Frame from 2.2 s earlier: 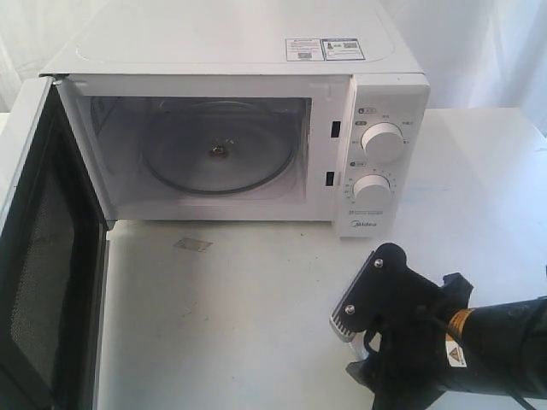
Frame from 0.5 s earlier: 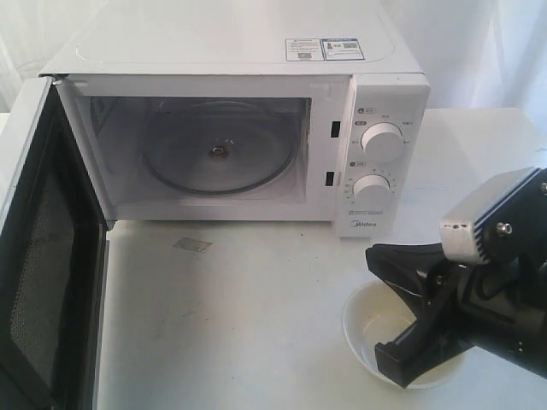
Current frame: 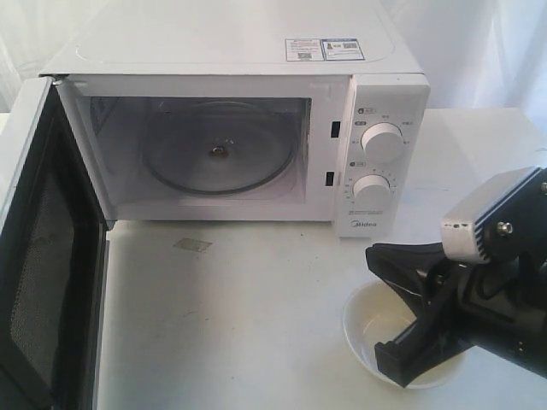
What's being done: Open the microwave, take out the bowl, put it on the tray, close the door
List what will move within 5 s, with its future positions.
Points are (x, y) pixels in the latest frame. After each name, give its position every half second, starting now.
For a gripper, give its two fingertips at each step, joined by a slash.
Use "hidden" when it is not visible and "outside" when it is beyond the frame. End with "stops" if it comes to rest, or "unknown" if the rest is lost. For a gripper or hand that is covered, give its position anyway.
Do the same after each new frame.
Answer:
white microwave door: (41, 261) (41, 261) (107, 261) (159, 224) (193, 193) (193, 178) (193, 166) (194, 163) (194, 160) stops
left gripper: outside outside (45, 208)/(45, 195) (106, 168)/(106, 156) (148, 153)/(148, 141) (143, 194)/(144, 180) (135, 234)/(137, 220) (118, 274)/(120, 259) (109, 284)/(110, 268) (105, 272)/(106, 257) (103, 268)/(104, 253)
right gripper: (368, 259)/(373, 249) (368, 259)/(373, 249) (367, 248)/(373, 238) (368, 237)/(375, 223) (357, 220)/(365, 205) (323, 193)/(332, 181) (293, 168)/(303, 159) (278, 155)/(287, 150) (269, 153)/(278, 150) (264, 159)/(274, 156) (262, 163)/(271, 160)

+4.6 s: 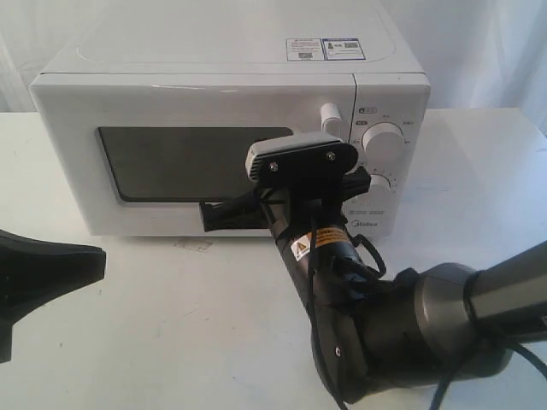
right gripper: (263, 161)/(273, 157) (261, 164)/(270, 160) (259, 167)/(268, 163) (259, 167)/(268, 163) (259, 167)/(268, 163) (259, 167)/(268, 163) (259, 167)/(268, 163) (259, 167)/(268, 163) (259, 167)/(268, 163) (273, 147)/(280, 139) (414, 156)/(420, 141)

